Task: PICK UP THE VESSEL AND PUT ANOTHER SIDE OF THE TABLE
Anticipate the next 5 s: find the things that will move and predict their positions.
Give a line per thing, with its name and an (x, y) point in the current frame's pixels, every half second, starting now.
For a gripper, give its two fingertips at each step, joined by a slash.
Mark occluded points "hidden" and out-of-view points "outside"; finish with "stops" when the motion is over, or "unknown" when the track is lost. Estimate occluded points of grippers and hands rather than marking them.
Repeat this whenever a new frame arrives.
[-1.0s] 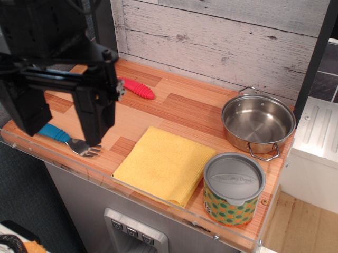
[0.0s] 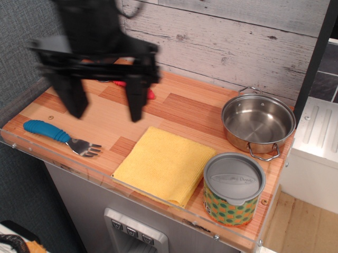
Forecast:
steel pot with two handles: (258, 123) (258, 123) (258, 123) (258, 123) (258, 123) (255, 121) (247, 110) (208, 98) (148, 89) (111, 90) (86, 93)
black robot gripper: (78, 117)/(136, 121) (135, 109)/(185, 113) (187, 112)/(229, 115) (198, 120)/(234, 123) (203, 130)/(233, 133) (216, 129)/(223, 129) (209, 119)/(217, 117) (169, 110)/(178, 107) (111, 105)/(120, 102) (77, 109)/(86, 104) (55, 112)/(65, 108)

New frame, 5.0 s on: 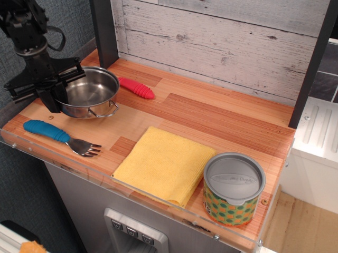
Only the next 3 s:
steel pot with two handles: (86, 93) (89, 96) (88, 101) stops
black robot gripper: (55, 112)/(65, 108) (61, 116)/(70, 111) (60, 122)/(69, 116) (50, 114)/(73, 104) (40, 105)/(78, 91) (40, 85)/(83, 77) (56, 64)/(98, 64)

